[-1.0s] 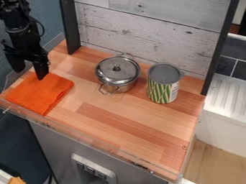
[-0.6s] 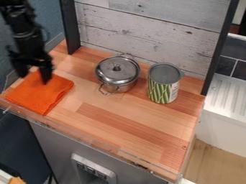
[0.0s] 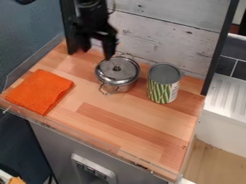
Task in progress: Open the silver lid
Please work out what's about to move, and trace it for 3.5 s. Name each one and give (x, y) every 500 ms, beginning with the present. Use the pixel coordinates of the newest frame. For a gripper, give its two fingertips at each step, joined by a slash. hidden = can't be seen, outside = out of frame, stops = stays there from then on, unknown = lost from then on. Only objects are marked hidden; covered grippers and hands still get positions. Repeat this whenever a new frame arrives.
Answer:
silver lid: (117, 70) (117, 70) (118, 71) (115, 66) (102, 78) (73, 104) (51, 97) (44, 90)
orange cloth: (40, 92) (40, 92) (40, 92) (40, 92) (40, 92) (40, 92) (40, 89) (42, 83)
black robot gripper: (85, 51)/(108, 59) (103, 57)/(123, 65) (115, 65)/(124, 68) (113, 59)/(120, 63) (100, 70)/(108, 73) (72, 96)/(79, 100) (48, 89)/(56, 93) (40, 83)/(48, 87)

